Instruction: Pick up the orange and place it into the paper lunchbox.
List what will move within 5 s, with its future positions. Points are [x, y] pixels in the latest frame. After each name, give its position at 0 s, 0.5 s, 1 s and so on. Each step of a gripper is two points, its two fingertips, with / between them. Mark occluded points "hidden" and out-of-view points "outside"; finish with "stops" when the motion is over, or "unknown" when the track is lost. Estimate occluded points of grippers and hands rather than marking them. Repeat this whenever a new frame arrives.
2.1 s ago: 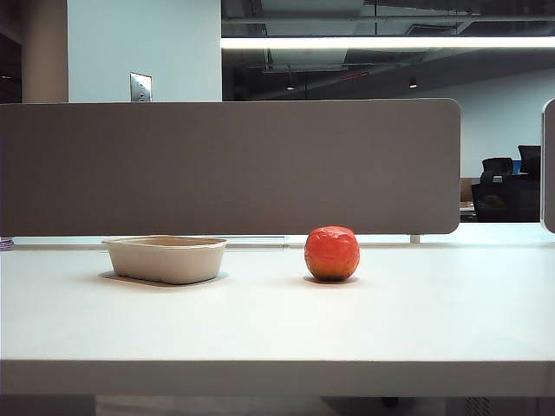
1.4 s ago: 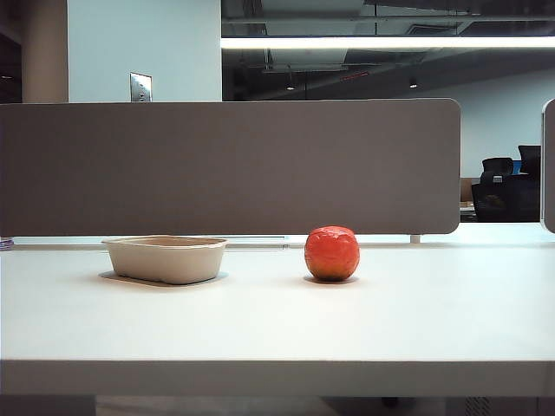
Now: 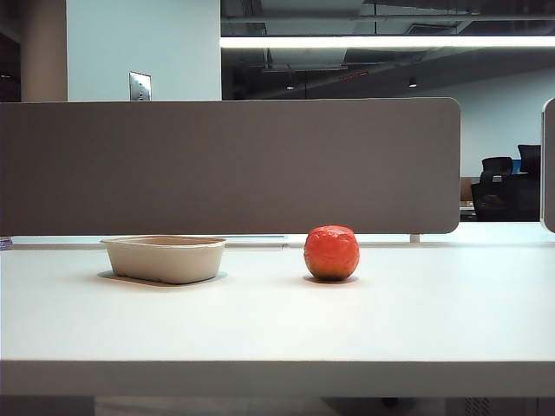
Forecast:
red-orange fruit: [332, 253] [332, 253] [332, 253] [332, 253] [332, 253] [346, 254] [337, 224] [279, 181] [173, 171] [173, 238] [171, 247]
robot's right gripper: outside outside [372, 92]/[376, 93] [312, 165]/[354, 175] [302, 210]/[342, 217] [307, 245]/[345, 244] [311, 257]/[344, 255] [199, 145]/[234, 148] [133, 173]/[175, 173] [134, 223]/[179, 220] [133, 224]/[181, 222]

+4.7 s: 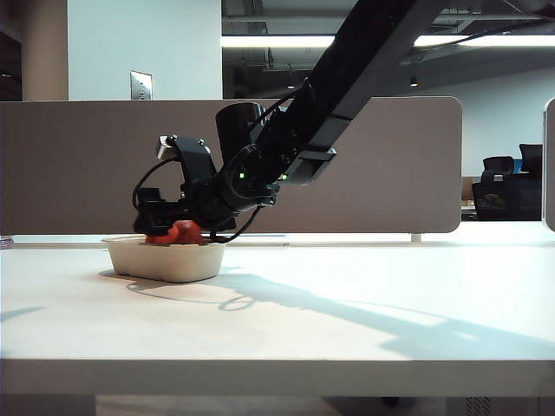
robot's right gripper: [133, 228]/[181, 226] [136, 197]/[184, 197] [178, 109]/[191, 113] [245, 91]/[246, 91] outside outside outside stops

